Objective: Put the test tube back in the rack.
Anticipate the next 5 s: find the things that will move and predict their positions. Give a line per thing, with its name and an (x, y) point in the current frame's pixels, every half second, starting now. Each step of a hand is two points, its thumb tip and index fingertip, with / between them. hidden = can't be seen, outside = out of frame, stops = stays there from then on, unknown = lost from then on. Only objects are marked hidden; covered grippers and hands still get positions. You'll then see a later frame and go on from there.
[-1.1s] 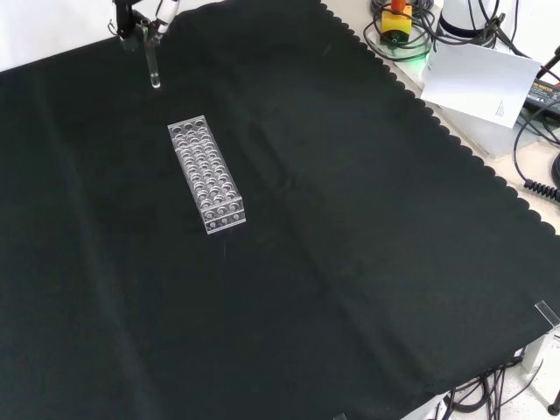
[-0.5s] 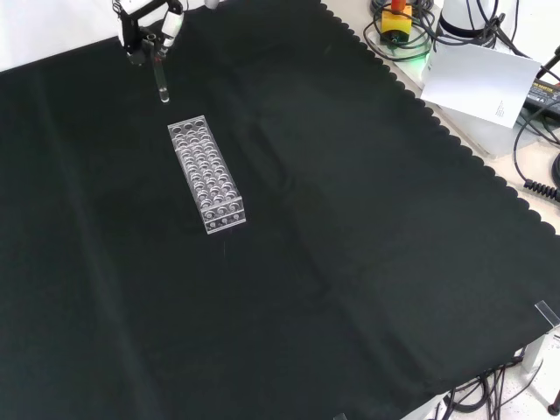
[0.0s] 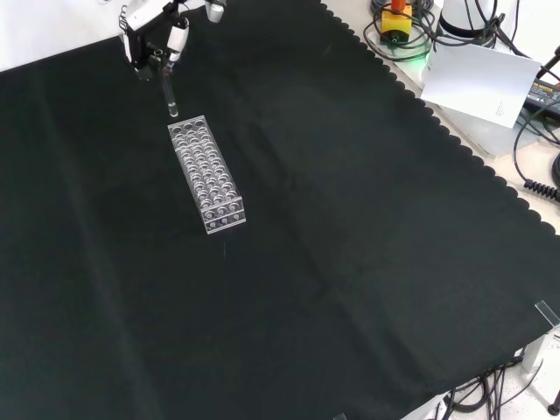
clear glass test tube: (167, 87) (167, 93) (167, 99) (168, 102) (167, 103) (169, 107) (171, 113) (174, 121) (178, 128) (182, 130) (186, 130)
black and white robot hand: (167, 71)/(157, 66) (167, 78)/(156, 74) (166, 86)/(155, 82) (167, 89)/(156, 85) (166, 91)/(155, 86) (168, 95)/(157, 90) (171, 100)/(159, 96) (173, 109)/(161, 105) (178, 117)/(167, 114) (184, 121)/(172, 118) (188, 123)/(177, 119)

